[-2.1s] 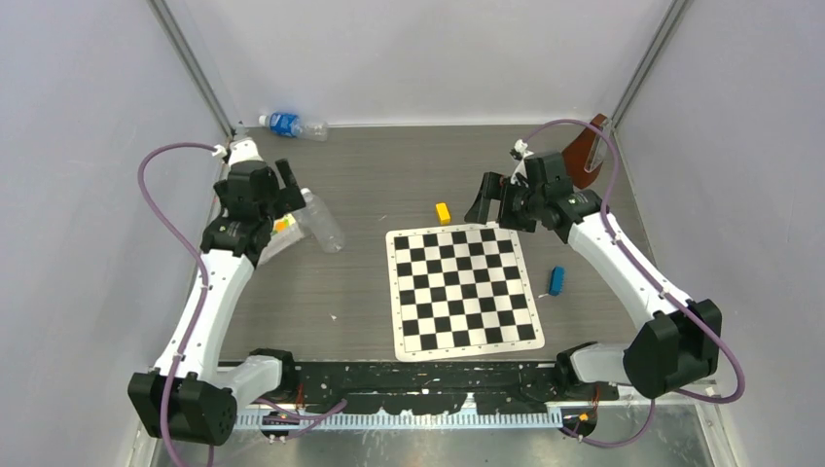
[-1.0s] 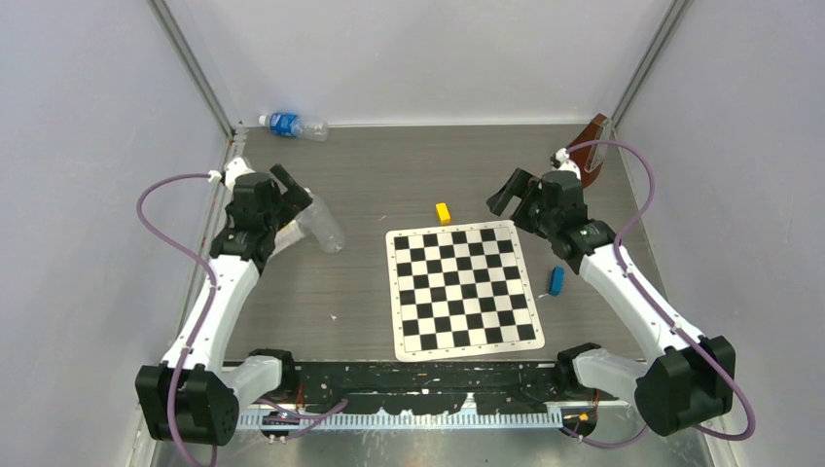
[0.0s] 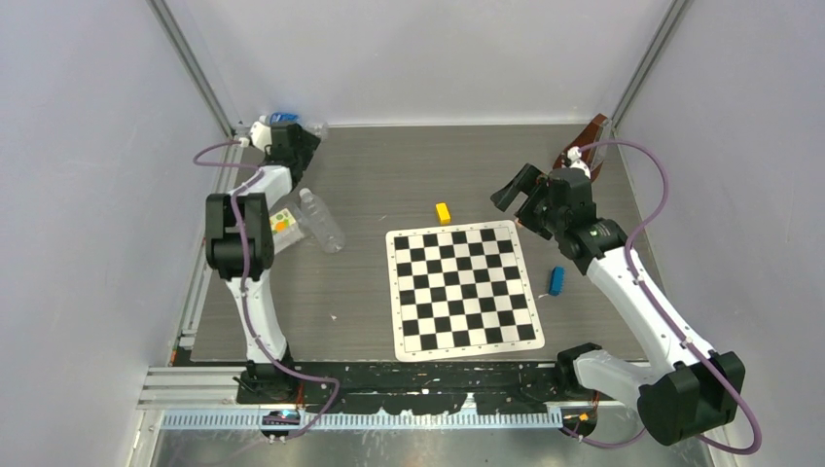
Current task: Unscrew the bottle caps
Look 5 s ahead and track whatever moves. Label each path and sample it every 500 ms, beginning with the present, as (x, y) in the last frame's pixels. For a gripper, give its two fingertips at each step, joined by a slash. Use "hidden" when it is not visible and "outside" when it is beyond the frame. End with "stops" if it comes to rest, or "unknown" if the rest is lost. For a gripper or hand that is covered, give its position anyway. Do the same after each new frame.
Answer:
blue-label water bottle: (294, 125) (294, 125) (294, 125) (294, 125) (297, 130) (309, 147) (326, 165) (334, 176) (341, 182) (348, 187) (355, 193)
clear unlabeled bottle: (322, 222) (322, 222) (322, 222) (322, 222) (322, 222) (322, 222) (333, 219) (345, 216) stops
checkerboard mat: (464, 289) (464, 289) (464, 289) (464, 289) (464, 289) (464, 289) (464, 289) (467, 289) (474, 288) (482, 287) (489, 287)
robot's left gripper: (300, 163)/(313, 138) (305, 140)/(315, 118) (300, 142)/(308, 120) (303, 136)/(311, 117) (304, 137)/(309, 122) (312, 162)/(320, 149) (318, 196)/(339, 178) (316, 195)/(340, 179) (323, 194)/(347, 185) (326, 195)/(343, 189) (312, 162)/(330, 157)
robot's right gripper: (495, 197)/(525, 217) (495, 204)/(525, 224) (495, 211)/(526, 230) (496, 213)/(527, 232) (494, 217)/(525, 236) (493, 216)/(525, 234) (493, 220)/(524, 238) (492, 222)/(523, 241) (491, 222)/(522, 241) (481, 227)/(511, 245) (457, 242)/(484, 258)

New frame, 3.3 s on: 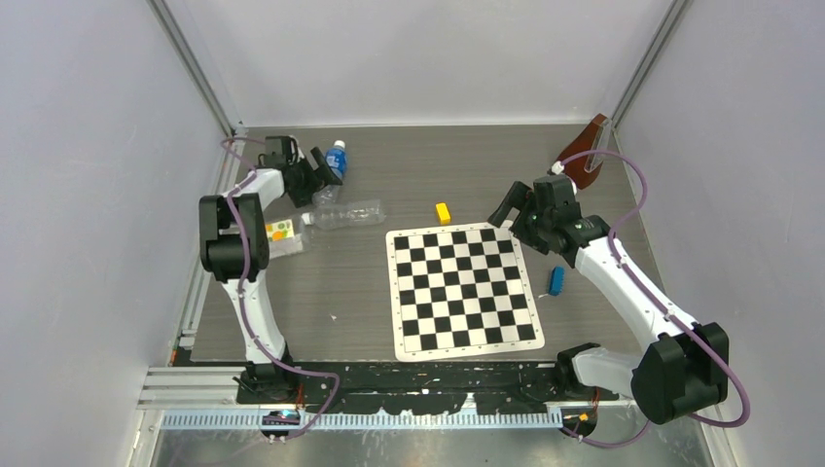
blue-label water bottle: (331, 174) (338, 180) (345, 185) (352, 191) (360, 196) (367, 202) (374, 207) (381, 212) (388, 218) (395, 223) (402, 229)
checkerboard mat: (464, 289) (471, 288) (479, 288) (486, 287) (493, 286) (500, 286) (508, 285) (515, 285) (522, 284) (529, 283) (537, 283)
robot's left gripper: (317, 199)/(340, 182) (319, 187)/(344, 175) (326, 194)/(344, 189) (317, 170)/(335, 165) (325, 175)/(344, 171) (337, 207)/(357, 206) (335, 218)/(354, 218) stops
robot's right gripper: (492, 220)/(523, 239) (492, 222)/(523, 241) (486, 225)/(517, 243) (466, 234)/(493, 252) (460, 254)/(489, 269) (498, 255)/(527, 274) (534, 260)/(563, 282) (518, 241)/(547, 263) (509, 267)/(537, 292) (544, 252)/(570, 278) (564, 256)/(591, 281)

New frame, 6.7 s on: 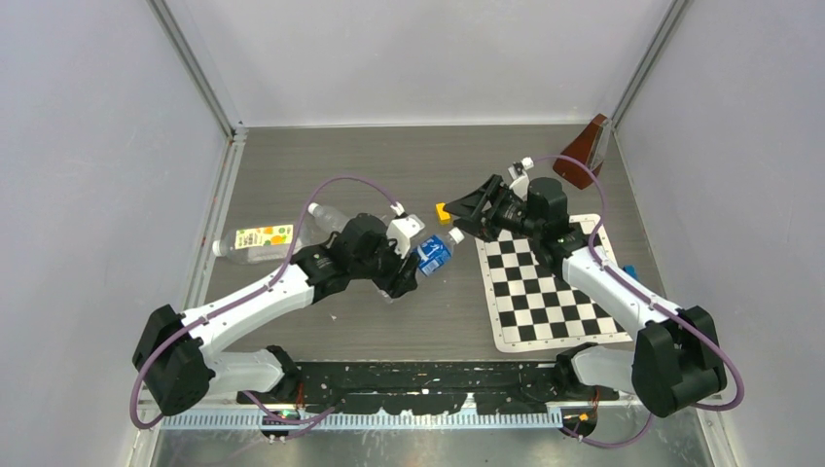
blue-label water bottle: (419, 266) (418, 267) (414, 257) (414, 258) (418, 257) (419, 262) (412, 270) (409, 270) (406, 269) (403, 266) (400, 259)
robot's left gripper: (401, 267)/(415, 282) (397, 265)/(411, 281) (396, 255)/(409, 272) (393, 249)/(413, 275) (390, 236)/(422, 258) (410, 245)/(435, 271) (412, 254)/(431, 277) (411, 264)/(426, 283) (411, 266)/(421, 278) (396, 256)/(405, 276) (394, 249)/(400, 269)
robot's right gripper: (444, 208)/(454, 222) (445, 215)/(456, 229) (443, 227)/(452, 240) (443, 230)/(448, 237) (453, 229)/(458, 235) (450, 234)/(455, 238) (445, 241)/(449, 241) (443, 239)/(445, 240) (443, 238)/(445, 239) (446, 233)/(457, 240) (441, 245)/(451, 254)

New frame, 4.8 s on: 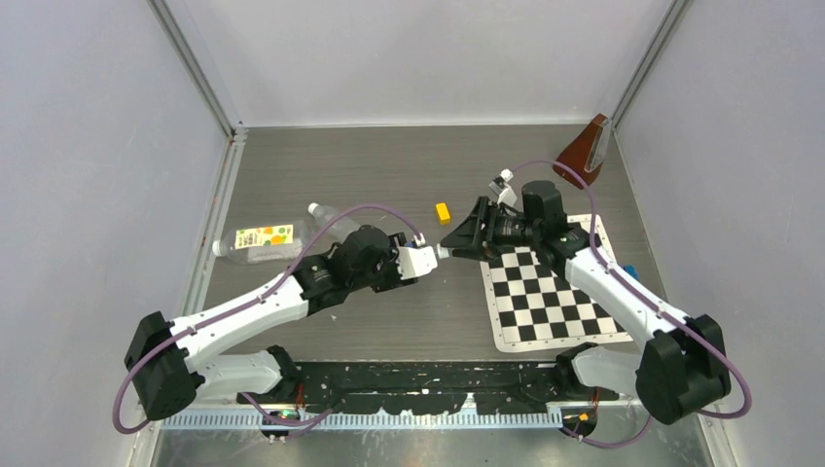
robot's right gripper: (442, 243)/(453, 252) (439, 245)/(449, 256) (438, 245)/(444, 252) (437, 243)/(442, 251) (438, 249)/(441, 253) (443, 265)/(447, 262) (452, 274)/(455, 267) (453, 256)/(465, 249) (436, 250)/(440, 256) (437, 256)/(443, 260) (442, 264)/(447, 266)

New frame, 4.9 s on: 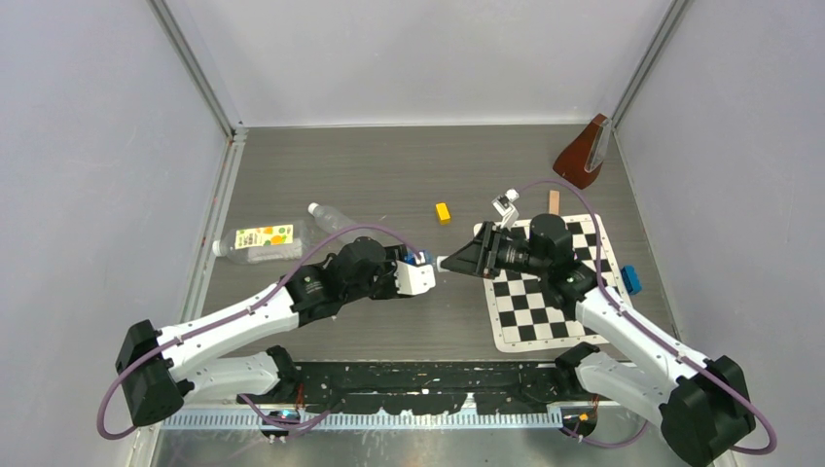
robot's right gripper: (442, 264)/(447, 266) (440, 265)/(444, 266) (442, 270)/(446, 263) (448, 266)/(459, 254) (437, 248)/(444, 255) (435, 256)/(442, 263) (434, 262)/(440, 268) (435, 267)/(439, 271) (438, 273)/(443, 269) (446, 279)/(448, 267) (449, 263)/(457, 250)

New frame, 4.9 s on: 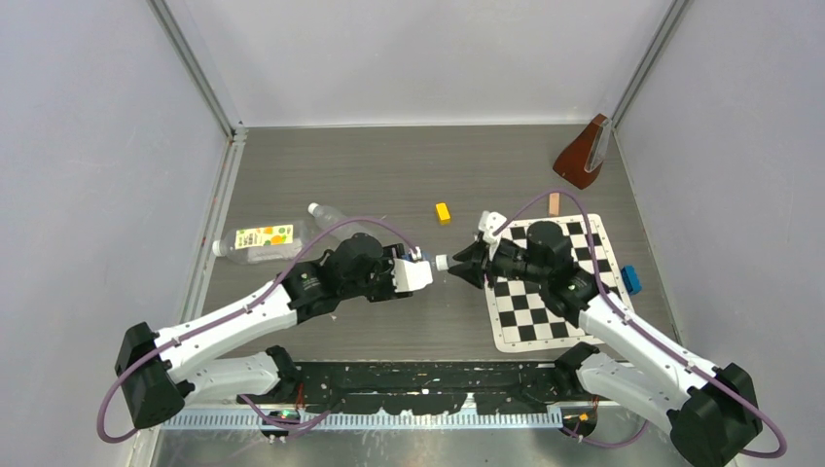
robot's right gripper: (450, 267)/(455, 255) (437, 241)/(449, 248) (436, 247)/(442, 255) (435, 251)/(441, 258) (434, 261)/(441, 265) (436, 263)/(444, 267) (437, 263)/(445, 267) (437, 259)/(443, 263) (438, 256)/(443, 260) (443, 260)/(448, 258) (444, 270)/(448, 260)

